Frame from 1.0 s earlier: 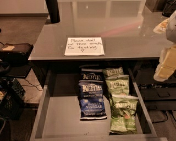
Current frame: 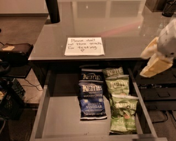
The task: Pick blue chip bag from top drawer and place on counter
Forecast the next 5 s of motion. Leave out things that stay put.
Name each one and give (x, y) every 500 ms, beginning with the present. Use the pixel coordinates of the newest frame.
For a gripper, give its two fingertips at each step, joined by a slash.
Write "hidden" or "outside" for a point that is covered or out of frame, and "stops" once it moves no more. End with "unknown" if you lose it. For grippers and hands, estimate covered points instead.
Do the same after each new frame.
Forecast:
robot gripper: (141, 56)/(141, 74) (127, 77)/(127, 81) (119, 87)/(120, 90) (114, 89)/(114, 92) (108, 92)/(109, 95) (103, 89)/(105, 100) (102, 76)/(106, 112) (102, 75)/(105, 112) (99, 73)/(103, 109) (97, 74)/(100, 109) (95, 76)/(98, 110)

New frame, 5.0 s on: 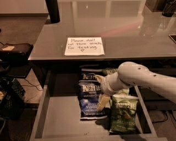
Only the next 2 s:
blue Kettle chip bag: (92, 100) (93, 101) (92, 99) (92, 97) (91, 94)
robot gripper: (95, 76)/(98, 110) (95, 79)/(97, 107) (94, 82)/(95, 103) (93, 85)/(94, 98) (92, 88)/(92, 94)

